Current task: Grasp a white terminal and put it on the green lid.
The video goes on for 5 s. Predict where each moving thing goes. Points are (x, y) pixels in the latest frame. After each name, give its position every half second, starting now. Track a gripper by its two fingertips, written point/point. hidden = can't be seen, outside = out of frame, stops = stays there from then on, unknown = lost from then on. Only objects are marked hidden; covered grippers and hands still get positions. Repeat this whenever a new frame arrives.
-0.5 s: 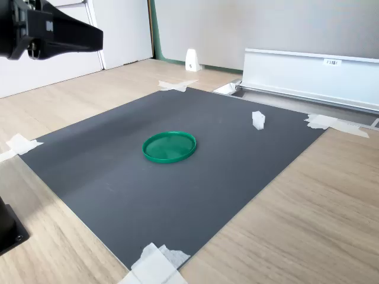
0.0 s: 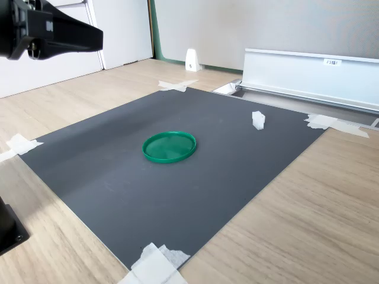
gripper: (97, 39)/(97, 39) (102, 49)/(102, 49) (152, 13)/(152, 13) (220, 12)/(220, 12) (227, 23)/(244, 18) (223, 33)/(269, 19) (237, 80)/(278, 69) (234, 99)/(273, 90) (236, 122)/(274, 112) (239, 127)/(274, 117) (254, 124)/(260, 122)

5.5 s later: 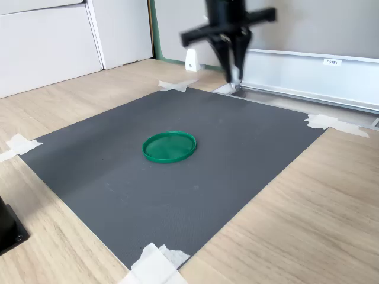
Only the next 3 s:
white terminal block: (235, 76) (167, 103) (162, 132) (163, 139) (164, 143) stops
gripper: (230, 78)/(236, 76) (158, 111)/(164, 110) (164, 132)/(170, 130) (153, 144)/(183, 138) (132, 28)/(151, 20) outside (94, 58)/(94, 58)

